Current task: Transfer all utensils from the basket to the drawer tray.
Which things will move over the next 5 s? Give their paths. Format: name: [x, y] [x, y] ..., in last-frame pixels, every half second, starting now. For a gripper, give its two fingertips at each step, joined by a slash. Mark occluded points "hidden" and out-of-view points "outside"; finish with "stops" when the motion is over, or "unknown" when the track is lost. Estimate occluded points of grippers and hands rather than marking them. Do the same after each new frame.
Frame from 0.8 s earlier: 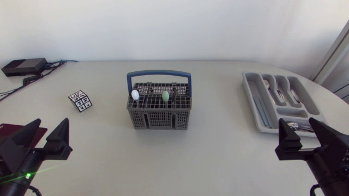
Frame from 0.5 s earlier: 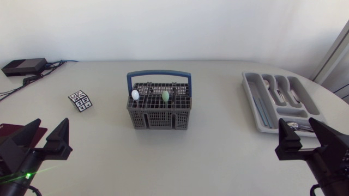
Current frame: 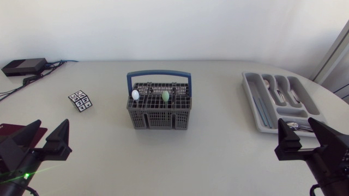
white plastic spoon: [137, 106] [137, 106] [137, 106] [137, 106] [137, 106] [138, 106] [137, 102] [132, 86] [141, 91] [161, 115] [178, 136]
robot's left gripper: [38, 123]/[69, 122] [51, 99]/[80, 97] [90, 100]/[113, 101] [108, 93]/[125, 95] [128, 94]/[136, 95] [136, 97]/[142, 98] [137, 94]/[137, 94] [128, 74]/[128, 74] [121, 59]/[121, 59] [161, 103]/[161, 104] [179, 129]/[179, 129]
robot's right gripper: [275, 118]/[307, 117] [270, 108]/[301, 106] [246, 103]/[273, 100] [218, 115]/[240, 107] [208, 115]/[229, 107] [205, 117]/[225, 108] [204, 117]/[224, 107] [204, 116]/[225, 105] [207, 117]/[227, 103] [199, 138]/[211, 115] [187, 157]/[194, 128]

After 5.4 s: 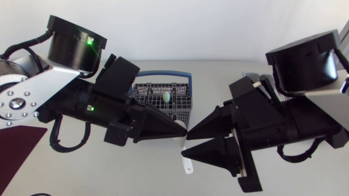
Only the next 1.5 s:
white plastic spoon: [183, 146] [183, 146] [189, 148] [236, 127]
robot's left gripper: [183, 136]/[183, 136] [183, 136]/[183, 137] [170, 98]/[175, 104] [148, 73]/[163, 80]
robot's right gripper: [179, 156]/[181, 138] [176, 152]/[176, 147] [177, 156]/[177, 155] [228, 121]/[228, 121]

